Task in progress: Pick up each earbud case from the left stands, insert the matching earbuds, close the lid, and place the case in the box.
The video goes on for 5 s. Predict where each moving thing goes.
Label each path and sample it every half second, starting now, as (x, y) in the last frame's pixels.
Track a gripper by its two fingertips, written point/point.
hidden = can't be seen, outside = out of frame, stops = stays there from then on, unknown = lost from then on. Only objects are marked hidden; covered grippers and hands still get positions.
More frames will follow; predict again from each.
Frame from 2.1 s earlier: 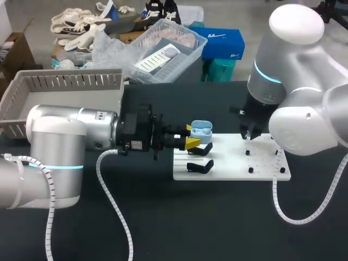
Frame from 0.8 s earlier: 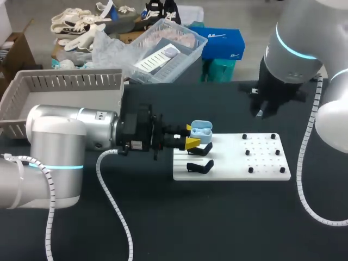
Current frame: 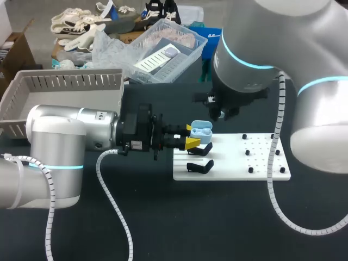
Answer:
light blue earbud: (222, 115) (203, 116) (202, 120) (199, 121) (204, 125) (202, 127) (200, 127) (200, 128) (199, 130) stops
robot's right gripper: (218, 118)/(224, 117) (201, 119)/(207, 119) (199, 123)/(205, 123) (196, 123)/(202, 122) (201, 127)/(207, 125) (199, 128)/(204, 127) (197, 128)/(203, 127) (197, 130)/(203, 128) (197, 131)/(203, 130) (184, 128)/(206, 122) (203, 115)/(239, 116)

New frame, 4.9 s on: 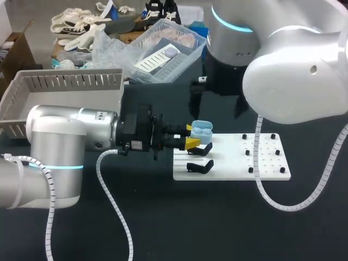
light blue earbud case: (201, 133) (201, 133) (201, 133) (201, 134) (201, 133) (189, 121) (167, 111) (133, 100) (107, 95) (101, 92) (95, 102)
robot's left gripper: (200, 134)/(200, 141) (200, 134)/(200, 141) (200, 134)/(200, 141) (200, 134)/(200, 142) (200, 134)/(200, 141) (189, 119)/(189, 126) (166, 112)/(167, 119) (128, 100)/(131, 106) (97, 96)/(102, 101) (90, 90)/(96, 93) (87, 91)/(98, 98)
robot's right gripper: (200, 117)/(236, 116) (212, 111)/(247, 116) (206, 116)/(241, 120) (204, 123)/(240, 125) (205, 118)/(242, 121) (221, 122)/(257, 122) (241, 130)/(275, 130) (252, 132)/(285, 134) stops

